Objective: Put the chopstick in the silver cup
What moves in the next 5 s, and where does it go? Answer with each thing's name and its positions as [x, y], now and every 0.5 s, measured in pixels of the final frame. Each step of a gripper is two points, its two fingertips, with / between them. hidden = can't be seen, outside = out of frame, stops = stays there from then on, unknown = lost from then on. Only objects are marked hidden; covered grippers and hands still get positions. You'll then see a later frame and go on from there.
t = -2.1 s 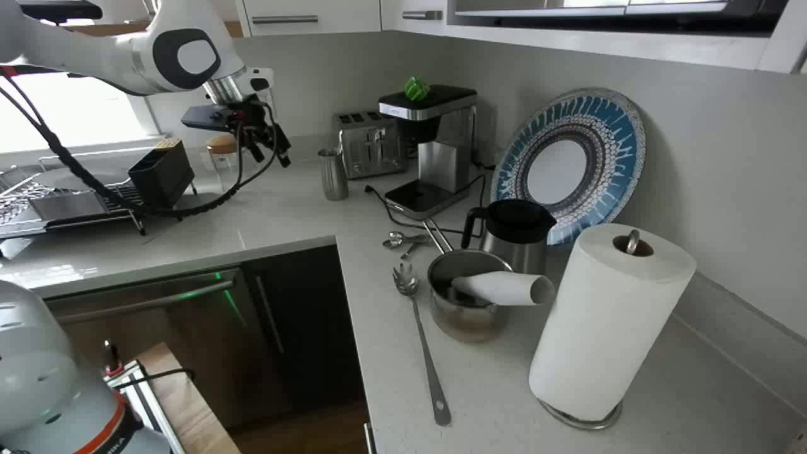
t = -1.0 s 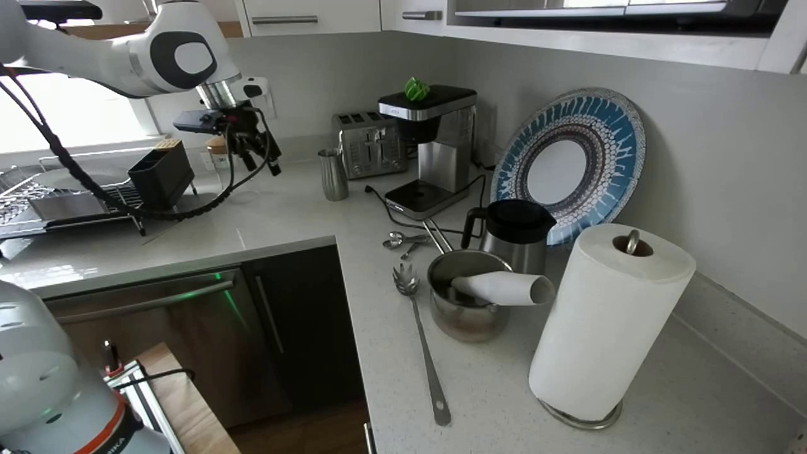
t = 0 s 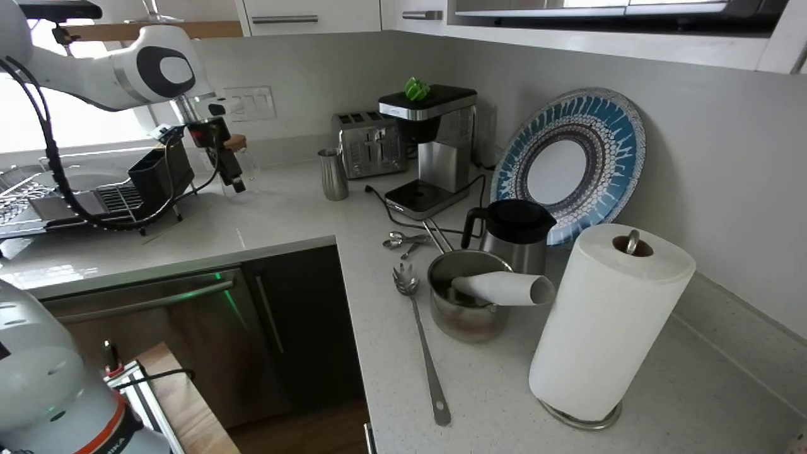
gripper: [243, 190]/[232, 184] [217, 210]/[203, 205] [223, 203]/[207, 193] [222, 204]/[206, 194] [213, 213]/[197, 203] [213, 212]/[197, 201] [207, 213]/[194, 199] [212, 217]/[201, 203] stops

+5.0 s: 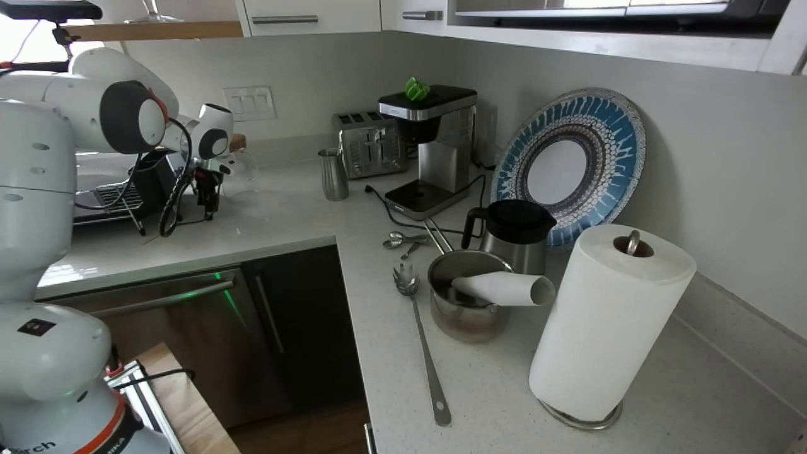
gripper: [210, 219]/[202, 205] [205, 220]/[199, 208] [209, 220]/[203, 209] [212, 220]/[206, 210] [217, 216]/[209, 208] [215, 213]/[207, 205] [218, 221]/[212, 211] [219, 222]/[213, 211] [227, 222]/[220, 217] [223, 208]/[218, 196] [216, 204]/[215, 190]

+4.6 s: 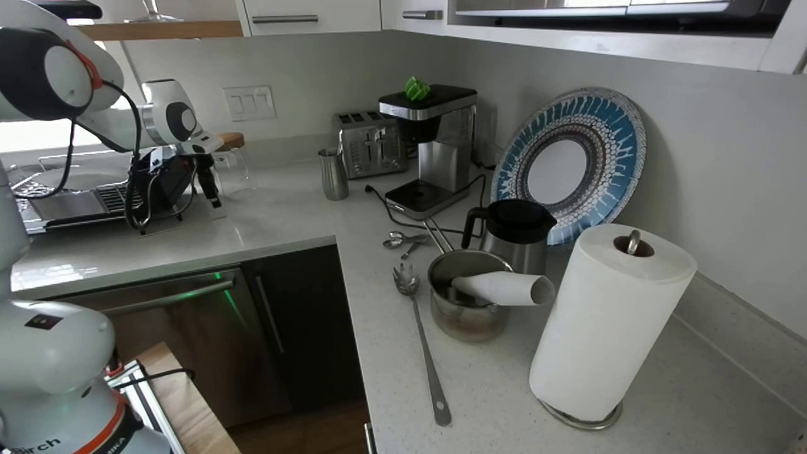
thin pale chopstick: [184, 226] [184, 226] [184, 226] [184, 226] [184, 226] [184, 226] [184, 226] [202, 221] [228, 210] [252, 197] [275, 183]
gripper: [220, 205]/[216, 193] [216, 206]/[214, 192] [227, 213]/[223, 202] [223, 212]/[219, 203] [223, 213]/[222, 205] [224, 220]/[224, 212] [224, 217]/[224, 217] [241, 211]/[241, 211] [267, 191]/[267, 191] [282, 172]/[282, 171] [303, 143]/[302, 144]

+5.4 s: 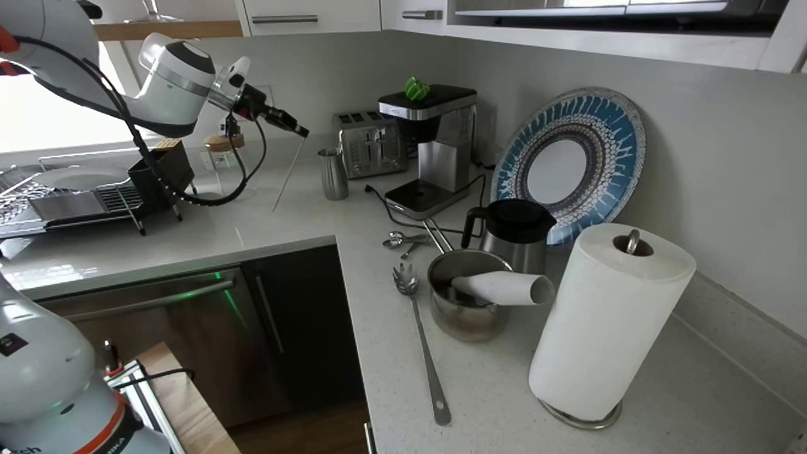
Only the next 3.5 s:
thin pale chopstick: [289, 172] [291, 144] [296, 111] [303, 104] [313, 102] [322, 111] [330, 131] [335, 160]
gripper: [308, 133]/[307, 133] [296, 93]/[295, 92] [298, 67]/[297, 67] [296, 47]/[295, 47] [310, 59]/[309, 59] [318, 69]/[317, 68] [327, 84]/[322, 82] [317, 63]/[303, 56]

